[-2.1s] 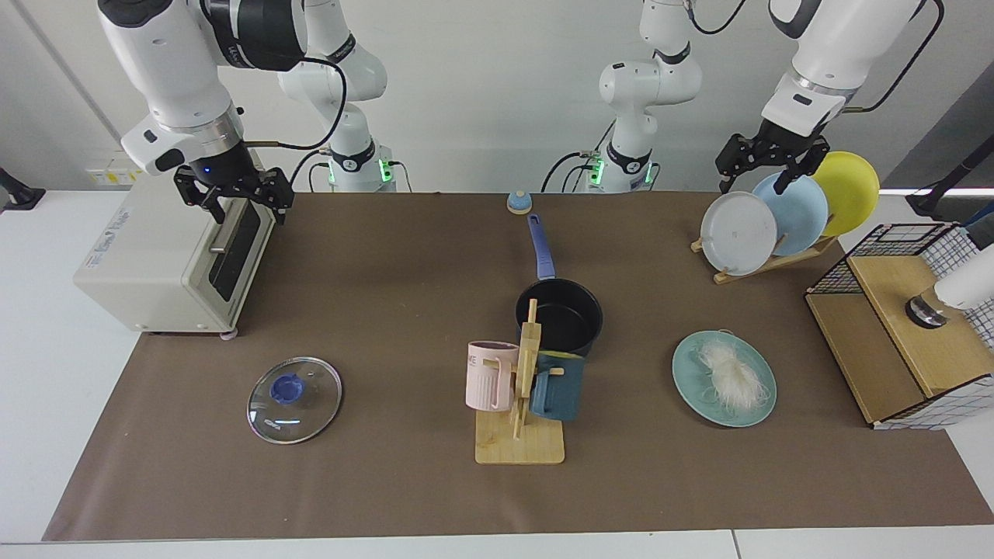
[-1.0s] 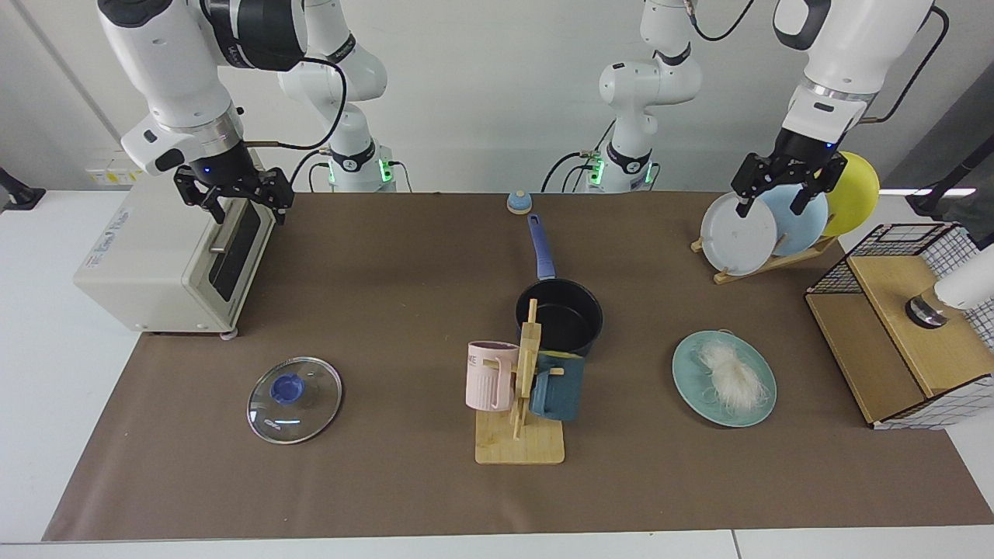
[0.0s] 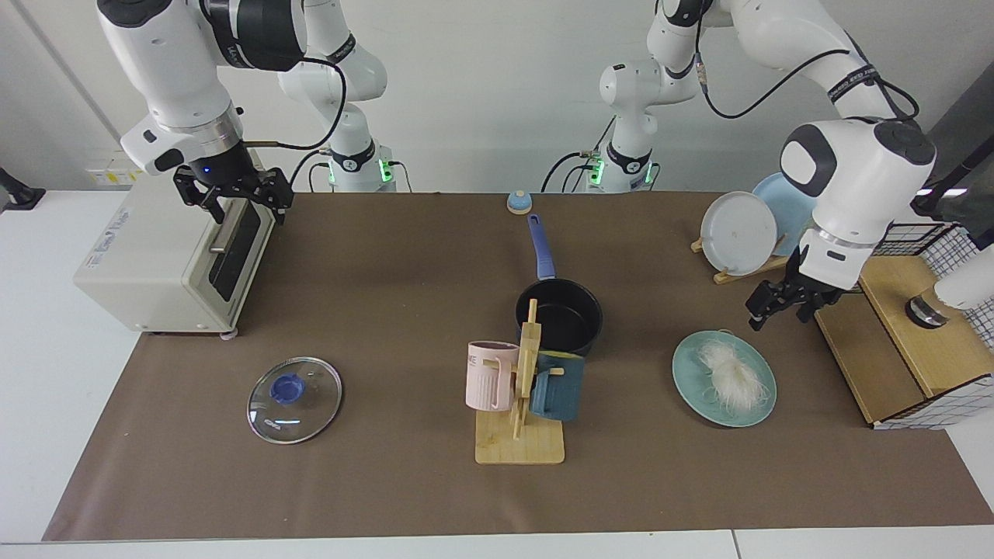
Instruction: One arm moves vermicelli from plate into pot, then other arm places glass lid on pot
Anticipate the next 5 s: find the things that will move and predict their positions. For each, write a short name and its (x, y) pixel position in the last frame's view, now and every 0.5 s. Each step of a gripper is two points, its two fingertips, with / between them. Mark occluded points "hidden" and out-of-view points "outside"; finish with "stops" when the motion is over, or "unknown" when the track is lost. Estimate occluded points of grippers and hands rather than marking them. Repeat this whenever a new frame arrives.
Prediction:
white vermicelli bundle: (731, 376) (732, 376) (735, 379) (744, 376) (708, 329) (636, 296) (585, 313) (561, 325) stops
robot's left gripper: (754, 330)/(798, 323) (729, 382)/(766, 369) (706, 382)/(742, 372) (714, 371)/(733, 368) (712, 309)/(733, 307) (590, 280)/(611, 280) (563, 301)/(582, 301) (540, 317)/(557, 317) (542, 325)/(567, 326) (578, 301)/(621, 299) (664, 241)/(711, 236)
robot's right gripper: (226, 221)/(282, 223) (226, 221)/(281, 223) (224, 223)/(280, 225) (223, 224)/(280, 225) (223, 225)/(279, 226) (219, 247)/(277, 249) (242, 342)/(300, 341) (263, 403)/(316, 404) (261, 416)/(311, 418) (266, 416)/(315, 418) (271, 402)/(319, 402)

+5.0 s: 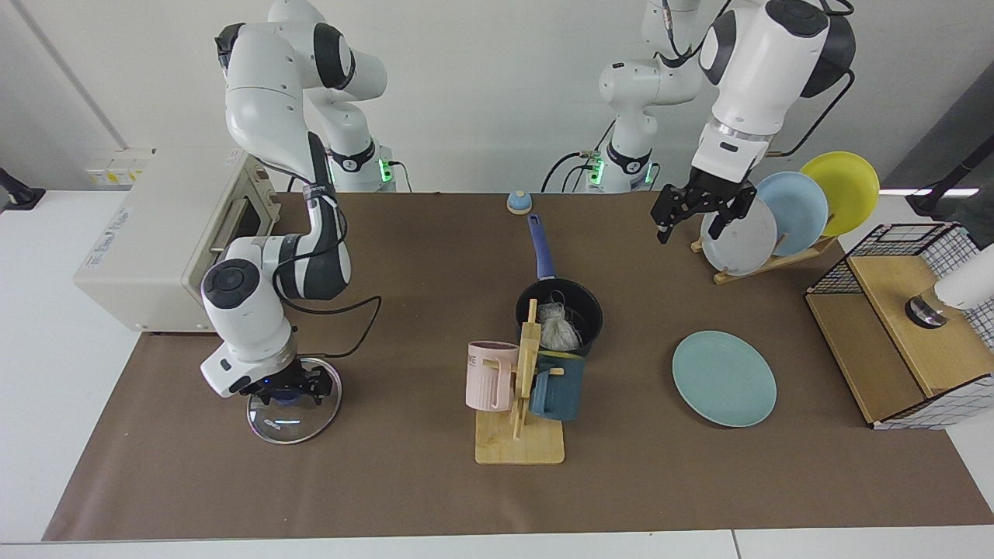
glass lid with blue knob: (295, 399) (295, 399) (297, 399) (324, 371) (371, 302) (449, 260) (518, 269) (553, 294) (556, 313) stops
robot's left gripper: (663, 241)/(710, 237) (713, 202)/(762, 200) (723, 203)/(773, 202) stops
robot's right gripper: (271, 402)/(319, 402) (270, 397)/(318, 397) (273, 396)/(309, 396) (291, 388)/(324, 386) (334, 284)/(369, 284) (423, 247)/(456, 250) (520, 261)/(549, 264) (538, 288)/(566, 289) (541, 305)/(568, 306) stops

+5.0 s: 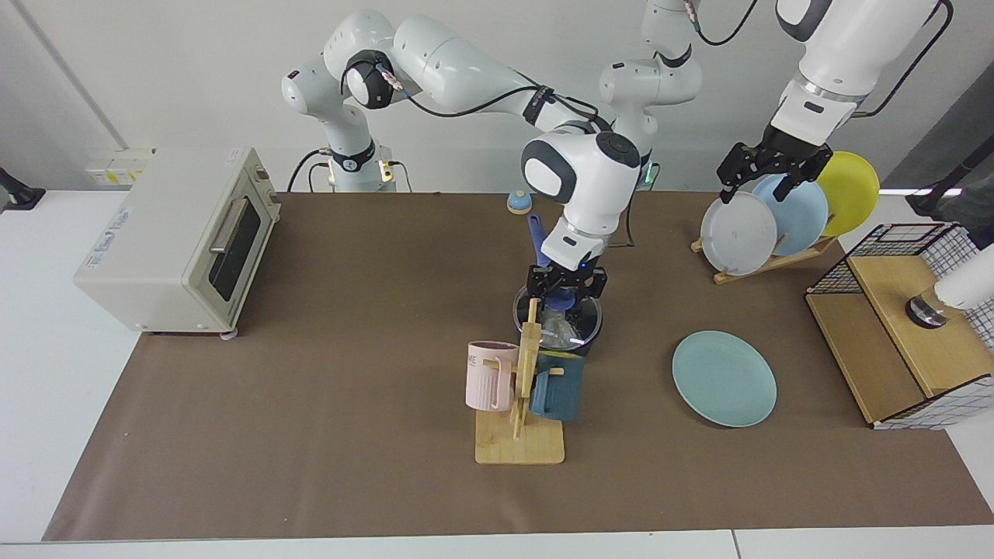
robot's right gripper: (541, 310)/(569, 310) (544, 313)/(572, 313) (545, 313)/(572, 313) (545, 312)/(575, 312) (538, 307)/(582, 307) (545, 323)/(575, 323) (569, 334)/(570, 334) (558, 360)/(558, 360) stops

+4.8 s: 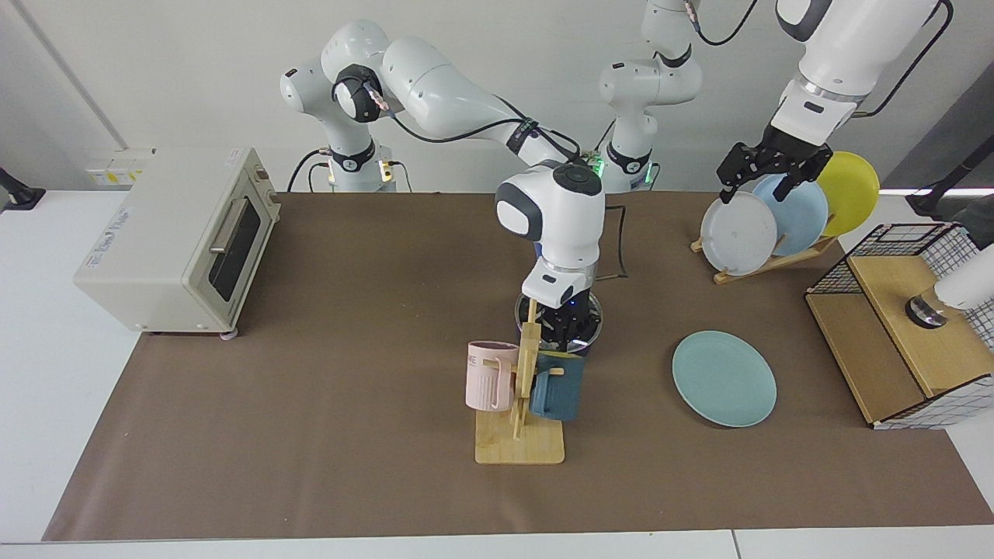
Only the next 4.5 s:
robot's right gripper: (561, 355)/(562, 355) (560, 354)/(560, 354) (568, 292)/(568, 292) (490, 227)/(493, 227) (381, 210)/(402, 212) (267, 209)/(319, 218) (234, 207)/(287, 215) (241, 211)/(296, 218) stops

